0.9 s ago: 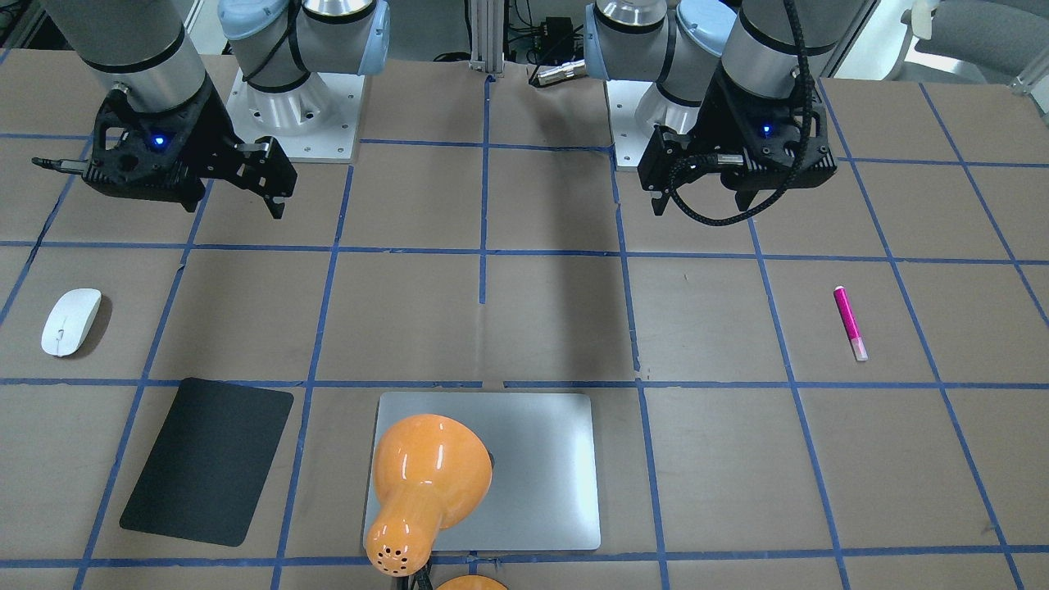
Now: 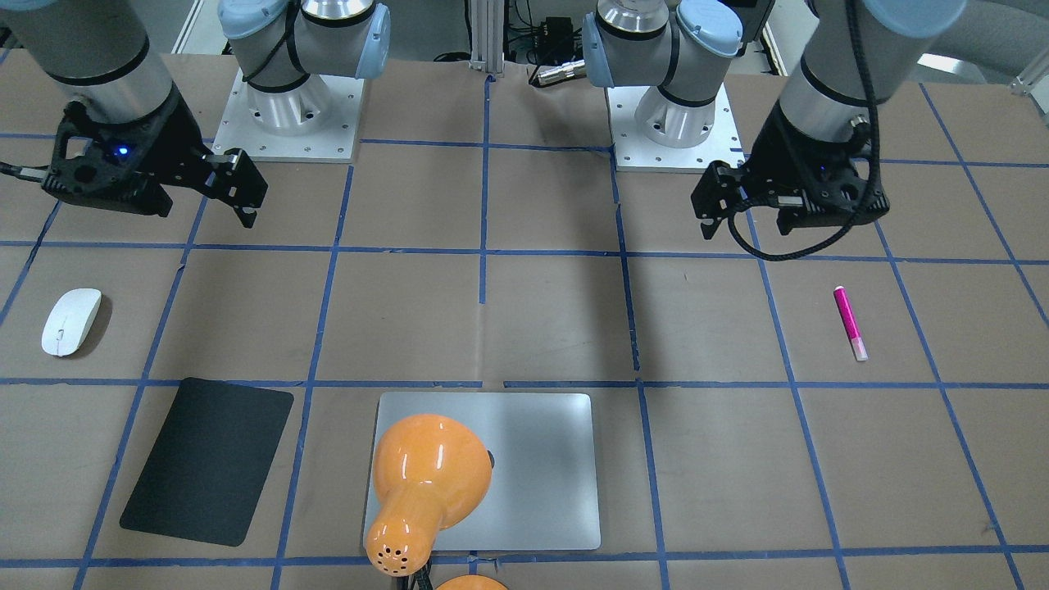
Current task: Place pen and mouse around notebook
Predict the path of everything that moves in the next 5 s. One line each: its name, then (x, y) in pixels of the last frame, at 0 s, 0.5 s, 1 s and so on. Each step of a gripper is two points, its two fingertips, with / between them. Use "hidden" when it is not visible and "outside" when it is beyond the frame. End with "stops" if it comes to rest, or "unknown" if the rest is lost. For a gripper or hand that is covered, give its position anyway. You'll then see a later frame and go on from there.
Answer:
pink pen: (849, 323) (849, 323) (849, 323) (849, 323) (849, 323) (849, 323) (829, 308) (751, 297) (661, 288) (600, 292) (553, 301)
robot's left gripper: (777, 230)/(708, 233) (847, 263)/(784, 262) (892, 290)/(836, 288) (883, 317)/(833, 317) (866, 326)/(835, 326) (853, 327)/(843, 327) (837, 312)/(827, 312) (747, 295)/(739, 297) (659, 288)/(652, 293) (587, 291)/(582, 299) (540, 297)/(538, 306)
robot's right gripper: (248, 223)/(171, 212) (143, 234)/(72, 221) (102, 258)/(35, 255) (85, 290)/(20, 295) (84, 307)/(20, 313) (90, 321)/(30, 324) (97, 325)/(39, 325) (97, 326)/(43, 326) (98, 326)/(49, 326) (93, 326)/(55, 325) (86, 327)/(47, 326)

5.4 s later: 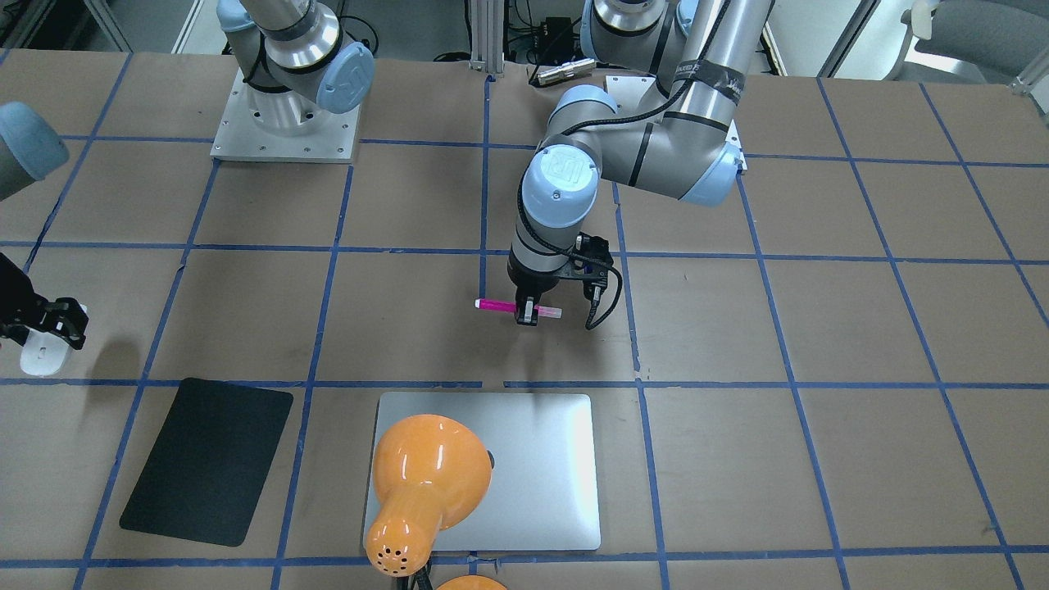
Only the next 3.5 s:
pink pen: (518, 308) (505, 311) (492, 315) stops
white computer mouse: (51, 339) (101, 385) (151, 431) (183, 453) (196, 457) (206, 459) stops
robot's left gripper: (523, 305)/(522, 314) (492, 313)/(491, 322) (497, 305)/(490, 337) (545, 295)/(500, 330) (628, 239)/(562, 252) (703, 225)/(628, 221) (728, 239)/(650, 235) (728, 242)/(650, 238)
robot's right gripper: (79, 343)/(36, 342) (126, 389)/(80, 386) (178, 442)/(133, 438) (211, 459)/(168, 455) (225, 460)/(181, 456) (229, 458)/(162, 453) (221, 385)/(144, 381) (233, 264)/(152, 259)

